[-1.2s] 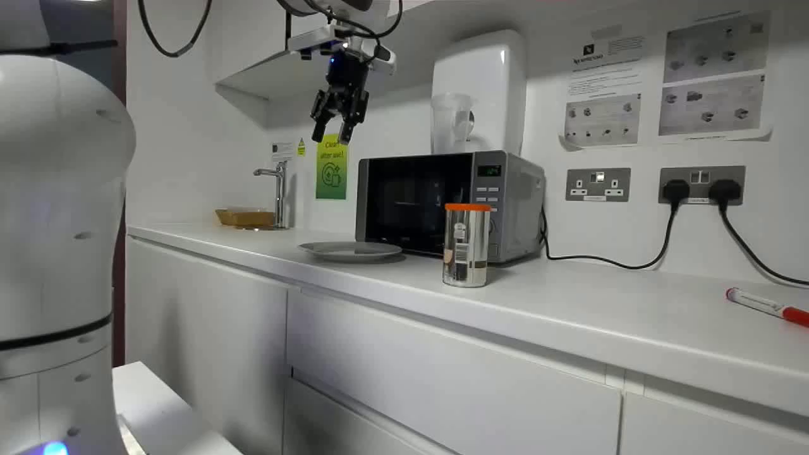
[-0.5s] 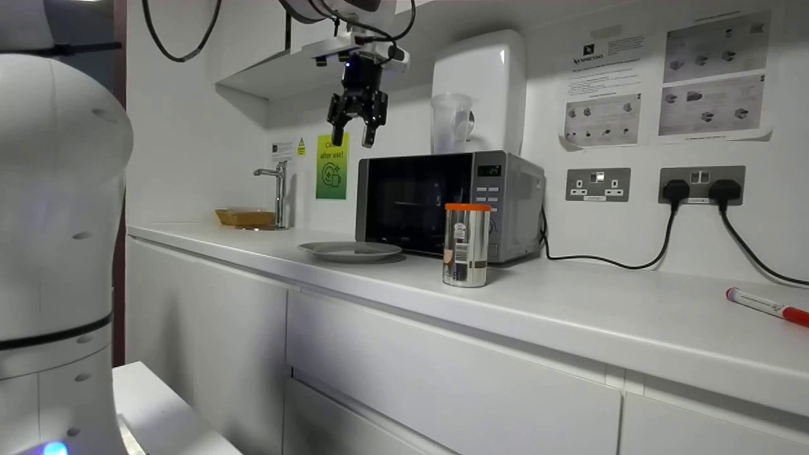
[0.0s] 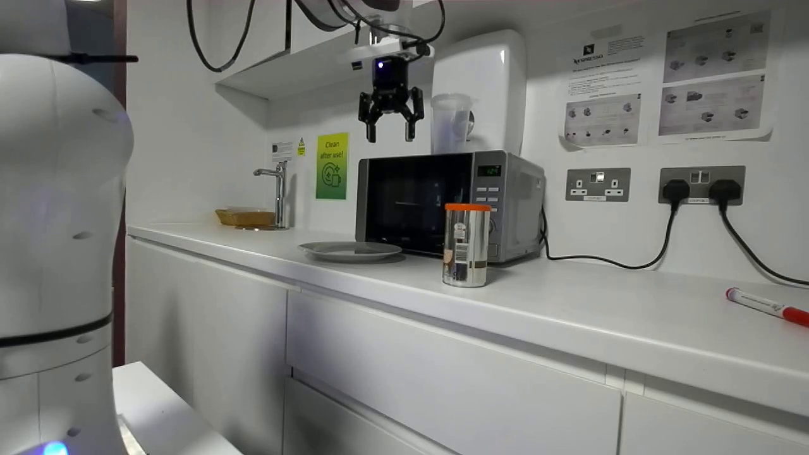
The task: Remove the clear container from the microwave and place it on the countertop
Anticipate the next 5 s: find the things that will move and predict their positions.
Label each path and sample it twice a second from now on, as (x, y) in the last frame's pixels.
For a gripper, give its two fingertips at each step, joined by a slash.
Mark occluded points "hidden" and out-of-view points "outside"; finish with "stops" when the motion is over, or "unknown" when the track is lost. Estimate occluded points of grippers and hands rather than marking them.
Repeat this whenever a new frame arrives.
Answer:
clear plastic container: (451, 124) (451, 124) (451, 124) (451, 124) (451, 124) (451, 124) (451, 124) (446, 116) (441, 109) (430, 132) (418, 156)
gripper: (409, 142)/(374, 144) (424, 117)/(388, 122) (433, 98)/(398, 106) (442, 95)/(408, 104) (448, 95)/(415, 105) (450, 112)/(417, 121) (443, 127)/(426, 131) (437, 129)/(436, 129) (427, 115)/(426, 115) (417, 98)/(416, 99) (407, 139)/(405, 139)

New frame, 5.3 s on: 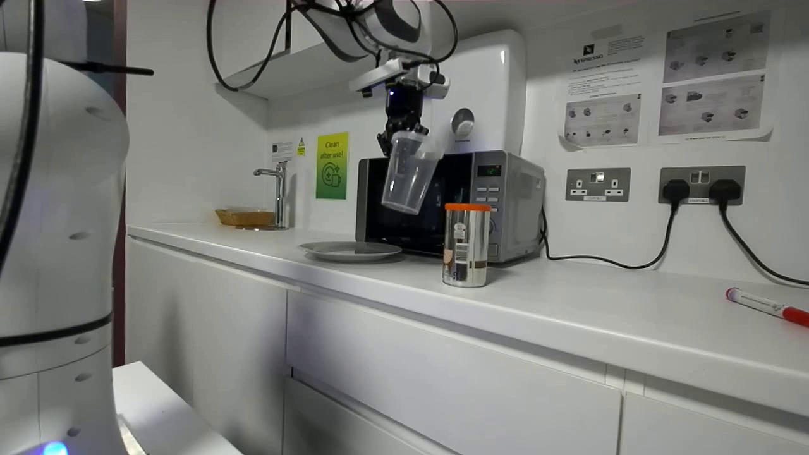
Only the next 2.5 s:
clear plastic container: (411, 172) (406, 201) (401, 230) (400, 236) stops
gripper: (399, 178)/(398, 178) (389, 223)/(388, 223) (390, 234)/(389, 234) (394, 235)/(385, 234) (402, 232)/(378, 231) (409, 193)/(382, 197)

